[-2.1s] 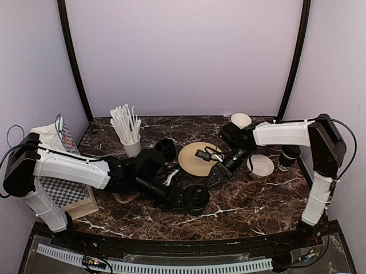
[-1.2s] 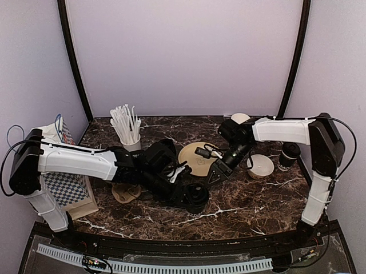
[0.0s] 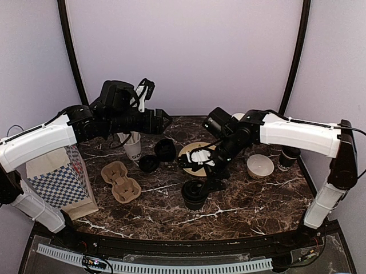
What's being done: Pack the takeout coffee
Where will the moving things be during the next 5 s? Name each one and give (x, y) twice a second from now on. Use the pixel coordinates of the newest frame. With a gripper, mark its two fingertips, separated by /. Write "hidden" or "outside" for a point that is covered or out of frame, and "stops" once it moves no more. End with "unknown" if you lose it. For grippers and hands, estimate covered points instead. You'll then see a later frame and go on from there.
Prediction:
black lidded coffee cup: (194, 196) (194, 196) (207, 181) (230, 172) (270, 175) (290, 178) stops
brown cardboard cup carrier: (121, 182) (121, 182) (121, 182) (121, 182) (121, 182) (121, 182) (121, 182) (121, 182) (127, 185) (156, 196) (185, 201)
robot's left gripper: (153, 118)/(171, 120) (150, 122)/(168, 124) (150, 123)/(167, 124) (150, 120)/(168, 122) (151, 120)/(169, 123) (152, 120)/(169, 124) (146, 121)/(163, 125) (134, 170)/(141, 172) (134, 194)/(134, 195) (181, 202)/(183, 203) (218, 198)/(220, 200)
robot's right gripper: (201, 194)/(194, 170) (198, 200)/(192, 180) (200, 198)/(195, 181) (238, 154)/(240, 140) (284, 148)/(291, 139) (288, 174)/(296, 164) (286, 166)/(297, 153) (267, 166)/(271, 152) (261, 165)/(265, 152) (261, 168)/(266, 155) (264, 171)/(269, 156)

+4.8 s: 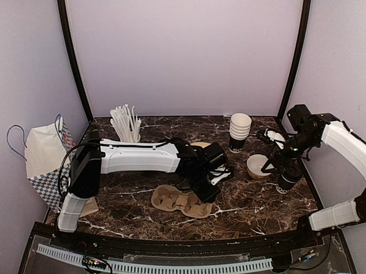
brown cardboard cup carrier: (182, 201) (187, 201) (187, 201) (187, 201) (187, 201) (187, 200) (197, 195) (212, 183) (219, 172) (223, 169) (227, 164)
blue checkered paper bag: (60, 171) (60, 171) (60, 171) (60, 171) (60, 171) (60, 171) (60, 171) (60, 171) (66, 170) (72, 167) (66, 143)
robot's left gripper: (211, 200)/(212, 201) (206, 175)/(212, 181) (81, 103)/(95, 101) (69, 133)/(87, 131) (61, 140)/(85, 136) (72, 146)/(96, 142) (71, 146)/(95, 141) (59, 143)/(84, 137) (76, 151)/(92, 149) (95, 154)/(95, 154) (72, 123)/(73, 123)
robot's right gripper: (263, 171)/(268, 157) (256, 167)/(260, 154) (221, 186)/(219, 171) (186, 202)/(186, 189) (185, 205)/(187, 193) (186, 206)/(187, 196) (195, 200)/(196, 194) (209, 187)/(211, 182) (217, 176)/(218, 170) (220, 173)/(222, 168) (222, 170)/(224, 165)

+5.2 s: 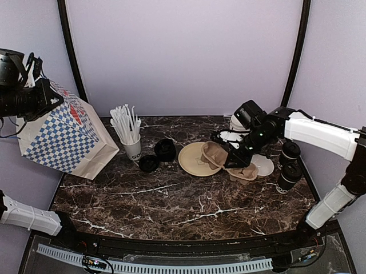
brown cardboard cup carrier: (229, 162) (242, 153) (253, 146) (256, 145) (257, 139) (257, 117) (250, 97) (223, 117) (196, 166) (194, 189) hidden
blue checkered paper bag: (64, 132) (123, 104) (179, 102) (169, 135) (175, 173) (199, 189) (202, 191) stops
robot's left gripper: (63, 100)/(64, 100) (115, 51)/(115, 51) (176, 92)/(176, 92) (158, 141)/(159, 142) (158, 180)/(158, 180) (177, 174)/(174, 203) (102, 88)/(119, 113) (116, 97)/(141, 109) (83, 91)/(107, 93) (91, 100)/(116, 107) (92, 102)/(117, 110)
robot's right gripper: (226, 166)/(228, 161) (237, 156)/(240, 152) (249, 146)/(252, 143) (253, 145)/(256, 142) (255, 140)/(258, 137) (253, 134)/(257, 131) (255, 84)/(257, 80) (224, 121)/(220, 113) (191, 175)/(189, 168) (195, 195)/(194, 187) (199, 215)/(197, 206)

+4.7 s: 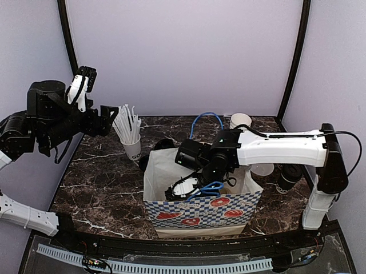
black lidded coffee cup: (289, 179) (289, 179) (289, 179) (289, 179) (289, 179) (289, 179) (289, 179) (289, 179) (287, 174) (279, 158) (267, 119)
blue checkered paper bag: (202, 191) (202, 191) (202, 191) (202, 191) (202, 191) (202, 191) (201, 191) (200, 190) (198, 187) (194, 181) (185, 174)
robot's left gripper: (92, 102)/(117, 110) (95, 103)/(120, 113) (139, 111)/(157, 132) (179, 116)/(191, 132) (194, 129)/(197, 138) (195, 138)/(195, 139) (188, 136)/(188, 137) (184, 134)/(184, 134) (181, 131)/(182, 132) (177, 128)/(177, 129) (179, 124)/(179, 125)
robot's right gripper: (199, 208)/(197, 201) (199, 219)/(196, 202) (199, 195)/(190, 171) (249, 119)/(246, 98) (274, 127)/(279, 121) (288, 164)/(296, 151) (291, 173)/(299, 160) (289, 174)/(296, 163) (289, 175)/(296, 165) (284, 157)/(290, 146) (278, 120)/(282, 107)

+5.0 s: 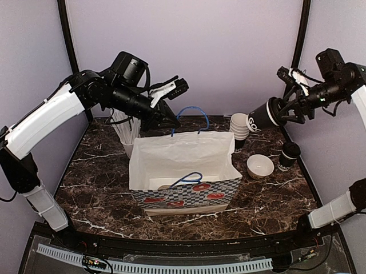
black lidded coffee cup: (266, 116) (260, 89) (225, 128) (193, 152) hidden hidden hidden hidden hidden hidden hidden
brown cardboard cup carrier: (185, 195) hidden (185, 195) (186, 195) (185, 197) (185, 200) stops
blue checkered paper bag: (184, 173) (184, 174) (184, 176) (184, 179) (184, 177) (187, 189) (191, 207) (191, 207) (190, 206) (190, 205) (191, 197)
robot's left gripper: (179, 124)/(179, 125) (180, 131)/(181, 132) (184, 131)/(184, 132) (186, 134)/(187, 135) (171, 123)/(182, 142) (139, 98)/(157, 124) (147, 113)/(164, 136) (152, 123)/(165, 147) (157, 132)/(167, 156) (162, 137)/(168, 161) (163, 139)/(168, 162)
robot's right gripper: (278, 116)/(281, 103) (285, 96)/(283, 77) (254, 131)/(243, 107) (206, 157)/(200, 130) (205, 190)/(195, 164) (221, 214)/(207, 192) (221, 216)/(206, 196) (215, 205)/(203, 184) (216, 210)/(203, 191) (215, 208)/(203, 189) (214, 206)/(203, 187)

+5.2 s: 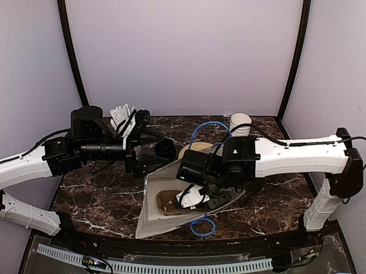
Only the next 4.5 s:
black lidded coffee cup: hidden hidden hidden hidden hidden hidden hidden (210, 199) (209, 196) (214, 208)
brown cardboard cup carrier: (184, 201) (184, 200) (183, 200) hidden (183, 201) (184, 203) (189, 206) (193, 207) (193, 207) (199, 214)
blue checkered paper bag: (192, 192) (186, 182) (184, 177) (184, 175) (185, 176) (190, 185) (200, 203) (203, 206) (202, 198) (205, 215)
robot's left gripper: (163, 138)/(168, 162) (159, 134)/(168, 157) (147, 124)/(160, 142) (141, 109)/(156, 125) (141, 105)/(154, 120) (139, 108)/(152, 125) (134, 108)/(150, 126) (135, 112)/(151, 130) (136, 115)/(151, 134) (137, 116)/(152, 135)
robot's right gripper: (210, 202)/(201, 183) (205, 196)/(199, 177) (205, 197)/(198, 178) (203, 195)/(196, 178) (202, 201)/(195, 182) (207, 206)/(198, 187) (218, 210)/(207, 191) (221, 210)/(211, 192) (217, 205)/(208, 185) (230, 218)/(216, 199)

